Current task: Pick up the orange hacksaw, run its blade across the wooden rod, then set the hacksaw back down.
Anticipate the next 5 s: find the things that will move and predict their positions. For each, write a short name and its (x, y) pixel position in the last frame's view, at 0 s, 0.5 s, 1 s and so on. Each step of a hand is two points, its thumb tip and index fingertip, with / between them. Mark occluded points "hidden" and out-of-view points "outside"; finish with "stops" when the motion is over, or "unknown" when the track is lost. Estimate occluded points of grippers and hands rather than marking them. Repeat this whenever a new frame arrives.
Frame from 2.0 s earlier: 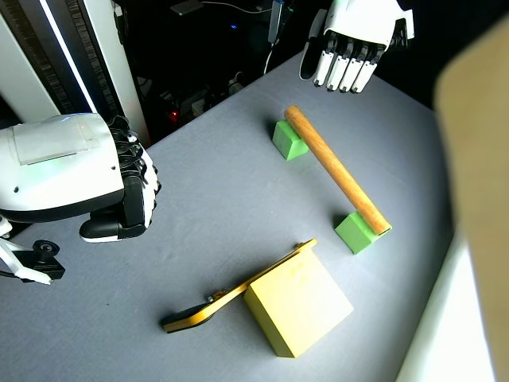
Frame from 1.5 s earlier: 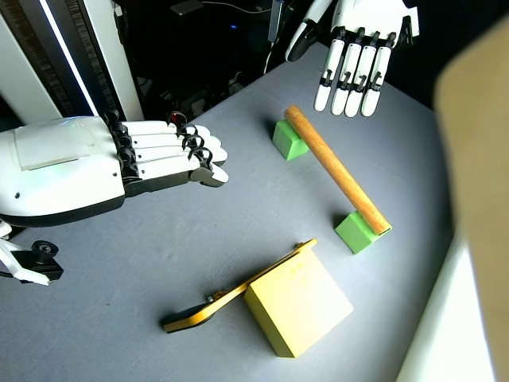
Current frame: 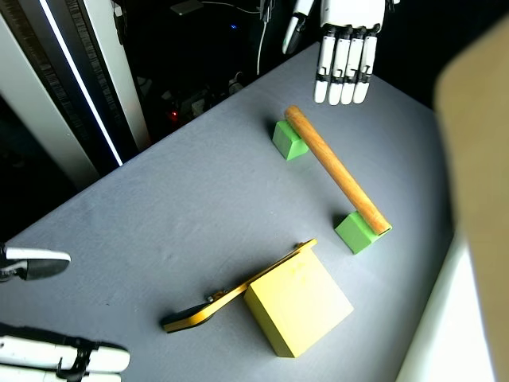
orange hacksaw: (235, 291) (235, 291) (235, 291) (235, 291) (235, 291) (235, 291) (235, 291) (235, 291) (235, 290) (232, 286) (220, 270)
left robot hand: (70, 259)/(130, 358) (94, 271)/(146, 366) (107, 287)/(154, 380) (139, 283)/(190, 369) (170, 279)/(225, 357) (184, 277)/(239, 350) (198, 274)/(252, 343) (211, 271)/(266, 336) (210, 279)/(259, 324) (207, 287)/(248, 310) (197, 290)/(221, 287)
right robot hand: (285, 53)/(319, 102) (269, 37)/(291, 88) (265, 40)/(293, 92) (262, 51)/(289, 102) (259, 63)/(285, 112) (258, 66)/(284, 114) (257, 68)/(282, 117) stops

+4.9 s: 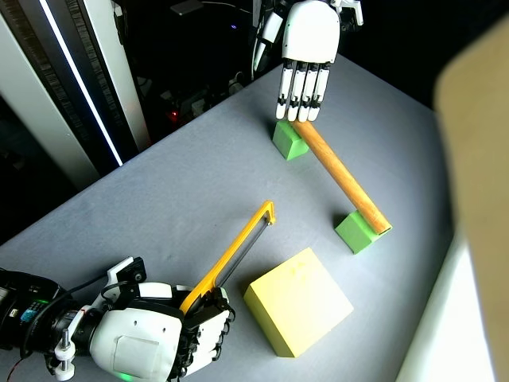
orange hacksaw: (221, 272) (217, 263) (210, 256) (208, 243) (218, 218) (251, 207) (280, 193) (297, 185) (307, 185) (314, 177) (333, 165)
left robot hand: (199, 293)/(222, 290) (192, 279)/(216, 278) (181, 262)/(205, 264) (168, 241)/(190, 247) (173, 216)/(193, 224) (203, 204)/(226, 212) (236, 192)/(260, 196) (259, 183)/(281, 187) (270, 184)/(291, 187) (279, 179)/(298, 181) (301, 168)/(322, 170)

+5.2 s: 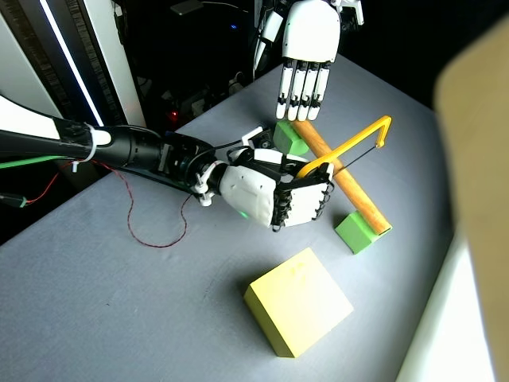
orange hacksaw: (340, 161) (344, 155) (332, 162) (300, 184) (279, 198) (258, 212) (230, 213) (208, 216) (212, 224) (215, 232) (216, 236)
left robot hand: (309, 163)/(331, 165) (312, 152)/(334, 154) (300, 164)/(321, 168) (266, 191)/(286, 193) (242, 194)/(266, 199) (218, 197)/(246, 205) (194, 204)/(215, 211) (174, 207)/(191, 219) (175, 195)/(193, 238) (176, 182)/(196, 256) (185, 141)/(236, 198)
right robot hand: (255, 70)/(280, 119) (255, 70)/(280, 119) (256, 70)/(280, 118) (257, 69)/(281, 118) (256, 69)/(281, 118) (256, 69)/(281, 118) (257, 69)/(281, 118) (257, 69)/(281, 118) (258, 69)/(282, 119) (259, 69)/(283, 120) (256, 58)/(277, 108)

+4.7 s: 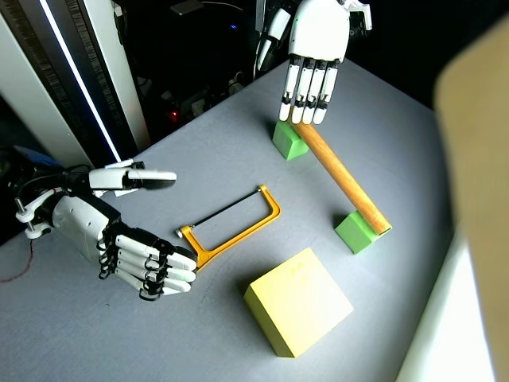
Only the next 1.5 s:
left robot hand: (177, 177)/(196, 263) (191, 116)/(262, 154) (197, 131)/(241, 143) (199, 131)/(195, 143)
right robot hand: (259, 69)/(283, 120) (253, 50)/(272, 99) (253, 46)/(259, 78) (247, 36)/(254, 33)

